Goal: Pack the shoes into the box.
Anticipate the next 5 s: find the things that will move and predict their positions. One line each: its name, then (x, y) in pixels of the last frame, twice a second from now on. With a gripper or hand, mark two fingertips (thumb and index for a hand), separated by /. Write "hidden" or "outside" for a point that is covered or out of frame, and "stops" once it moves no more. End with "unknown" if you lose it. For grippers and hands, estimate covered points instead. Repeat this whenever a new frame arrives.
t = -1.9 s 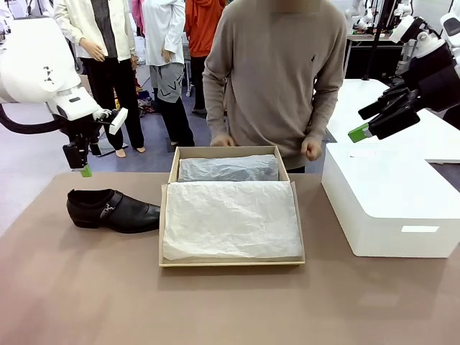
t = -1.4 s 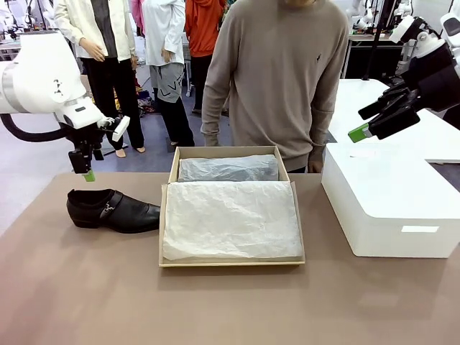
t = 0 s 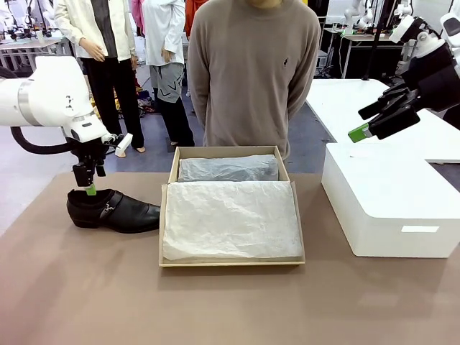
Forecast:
black leather shoe: (113, 211) (113, 211) (113, 211) (113, 211) (113, 211) (113, 210) (111, 203) (99, 171) (100, 156) (103, 151) (104, 148)
robot's left gripper: (92, 194)/(103, 176) (91, 200)/(102, 183) (91, 206)/(103, 190) (91, 210)/(103, 194) (94, 210)/(101, 201) (97, 205)/(98, 203) (95, 202)/(96, 201) (75, 167)/(76, 167) (77, 150)/(77, 149) stops

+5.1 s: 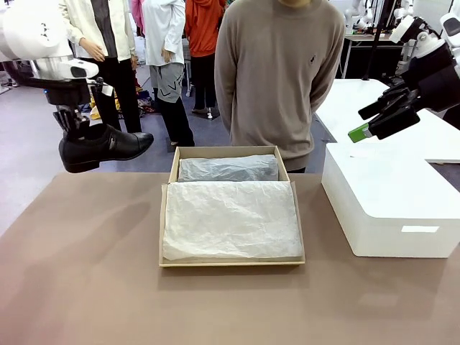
black leather shoe: (104, 147) (117, 144) (130, 140) (141, 138) (152, 132) (175, 128) (189, 129) (195, 130) (206, 132) (216, 134) (221, 140)
robot's left gripper: (81, 150)/(80, 149) (102, 145)/(101, 145) (130, 135)/(129, 135) (129, 140)/(128, 140) (138, 133)/(137, 134) (171, 130)/(170, 131) (200, 134)/(199, 134) (198, 134)/(197, 135) (206, 137)/(205, 137) (233, 140)/(232, 141) (243, 148)/(242, 149)

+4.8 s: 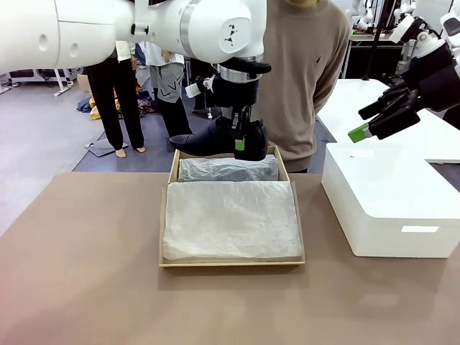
black leather shoe: (221, 139) (221, 140) (225, 146) (233, 153) (235, 152) (235, 155) (234, 160) (233, 163) (229, 165) (229, 169) (230, 177)
robot's left gripper: (241, 146)/(241, 147) (242, 148)/(241, 148) (248, 153)/(248, 154) (258, 159)/(258, 160) (259, 157)/(259, 158) (260, 162)/(260, 163) (259, 167)/(259, 168) (258, 169)/(258, 170) (254, 170)/(254, 170) (256, 174)/(256, 175) (255, 173)/(256, 177)

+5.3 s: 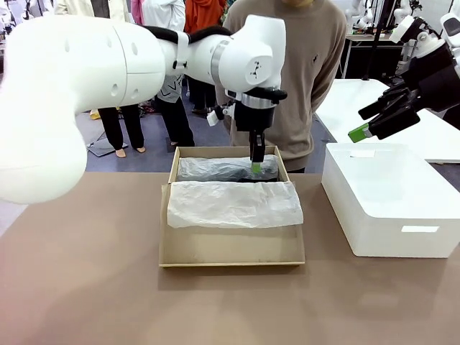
black leather shoe: (231, 188) (231, 188) (231, 188) (231, 188) (231, 188) (231, 188) (231, 188) (228, 173) (230, 163) (231, 178) (229, 185)
hand on the right: outside outside outside outside (306, 160)/(309, 166) (254, 156)/(257, 164) (248, 176)/(247, 183) (240, 156)/(238, 162) (241, 143)/(239, 149) (242, 177)/(239, 184) (239, 182)/(237, 189)
robot's left gripper: (255, 161)/(256, 171) (240, 147)/(240, 161) (250, 141)/(251, 156) (251, 137)/(249, 153) (221, 115)/(199, 126) (197, 120)/(161, 125) (197, 122)/(162, 126) (197, 119)/(161, 122) (154, 111)/(131, 107) (127, 124)/(121, 118) (132, 122)/(123, 116)

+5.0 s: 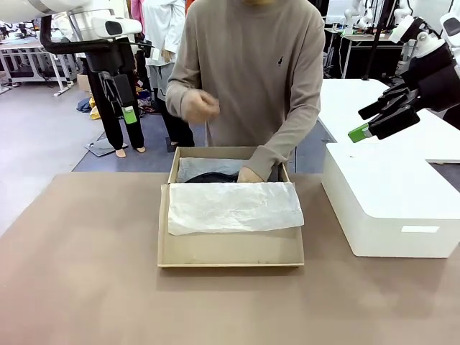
white tissue paper sheet: (234, 208) (233, 200) (229, 170) stops
hand on the left: (217, 103)/(218, 112) (212, 201)/(211, 225) (212, 160)/(209, 171) (214, 148)/(208, 158) (231, 141)/(225, 148) (236, 142)/(231, 147) (229, 148)/(224, 155) outside outside outside outside
hand on the right: (239, 182)/(237, 189) (249, 170)/(254, 177) (264, 169)/(272, 175) (263, 149)/(262, 156) (288, 140)/(293, 146) (305, 146)/(311, 151) (303, 163)/(306, 166) outside outside outside outside
robot's left gripper: (132, 122)/(123, 116) (120, 126)/(121, 116) (101, 143)/(112, 132) (103, 147)/(111, 141) (106, 146)/(108, 145) (106, 144)/(106, 144) (108, 145)/(108, 145) (122, 154)/(122, 154) (131, 176)/(131, 176) (134, 186)/(134, 186) (135, 186)/(135, 186)

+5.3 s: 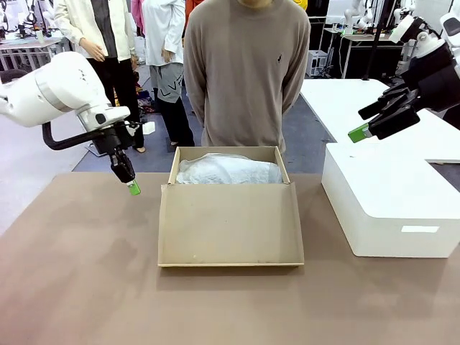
cardboard shoebox with hinged lid: (231, 208) (231, 208) (231, 208) (231, 208) (231, 208) (231, 208) (231, 208) (232, 208) (235, 203) (237, 197) (238, 193)
robot's left gripper: (137, 193)/(137, 193) (147, 199)/(147, 199) (152, 206)/(152, 206) (157, 214)/(157, 214) (160, 218)/(160, 218) (164, 222)/(164, 222) (168, 223)/(168, 223) (171, 225)/(171, 225) (174, 221)/(174, 221) (176, 208)/(176, 208) (176, 196)/(176, 196)

